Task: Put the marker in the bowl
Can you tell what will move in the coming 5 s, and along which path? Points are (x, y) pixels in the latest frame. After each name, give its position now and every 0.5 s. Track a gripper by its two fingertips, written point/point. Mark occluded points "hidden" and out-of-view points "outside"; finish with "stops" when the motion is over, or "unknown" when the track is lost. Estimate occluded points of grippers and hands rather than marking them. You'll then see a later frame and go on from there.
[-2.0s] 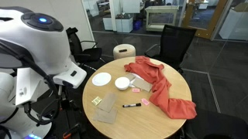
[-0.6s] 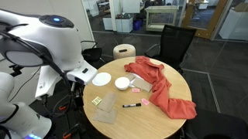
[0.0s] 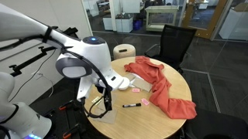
black marker: (132, 105) (132, 105) (132, 105) (132, 105) (132, 105) (132, 105) (132, 105) (132, 105) (132, 105) (131, 102) (130, 98)
gripper: (110, 109)/(109, 96) (123, 113)/(121, 100) (128, 112)/(126, 100) (128, 112)/(126, 100) (126, 112)/(124, 100) (127, 114)/(125, 103) (132, 113)/(129, 102) (135, 109)/(132, 98) (138, 108)/(136, 99) (139, 106)/(139, 102) (139, 103)/(139, 101)

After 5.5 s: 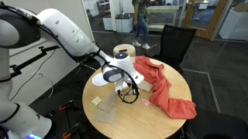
black marker: (130, 94) (125, 85) (123, 80) (123, 77) (123, 78) (124, 79) (125, 80) (126, 81) stops
gripper: (138, 95)/(137, 92) (133, 86)/(133, 84) (130, 80)/(130, 78) (129, 76)/(129, 74) (128, 77)/(128, 75) (129, 78)/(129, 76) (130, 79)/(131, 78) (132, 79)/(132, 78) (132, 80)/(132, 76) (131, 78)/(132, 72) (125, 78)/(125, 71)

